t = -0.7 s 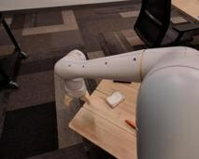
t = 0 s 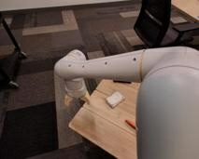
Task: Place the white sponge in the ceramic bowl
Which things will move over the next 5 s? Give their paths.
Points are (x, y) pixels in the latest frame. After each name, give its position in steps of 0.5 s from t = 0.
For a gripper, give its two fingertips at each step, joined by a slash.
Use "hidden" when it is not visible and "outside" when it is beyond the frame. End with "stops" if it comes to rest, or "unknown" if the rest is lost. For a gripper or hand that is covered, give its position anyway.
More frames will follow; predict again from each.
robot's right gripper: (70, 104)/(89, 102) (70, 104)/(89, 102) (70, 104)/(89, 102) (70, 104)/(89, 102) (70, 104)/(89, 102) (71, 104)/(91, 102) (80, 103)/(99, 103) (97, 94)/(115, 96) (101, 92)/(119, 95) (106, 92)/(124, 95) (108, 90)/(125, 93)

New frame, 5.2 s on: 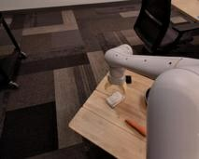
white sponge: (115, 100) (115, 100) (115, 100) (115, 100) (115, 100) (114, 100) (119, 93) (139, 86) (149, 86) (157, 89) (162, 91)
robot's right gripper: (108, 89)/(124, 93) (107, 91)/(123, 96) (106, 94)/(122, 98) (107, 95)/(123, 99) (108, 97)/(124, 100) (110, 99)/(121, 101) (120, 92)/(121, 92) (144, 85)/(146, 86) (147, 86)/(148, 87) (167, 90)/(168, 91) (164, 90)/(170, 96)

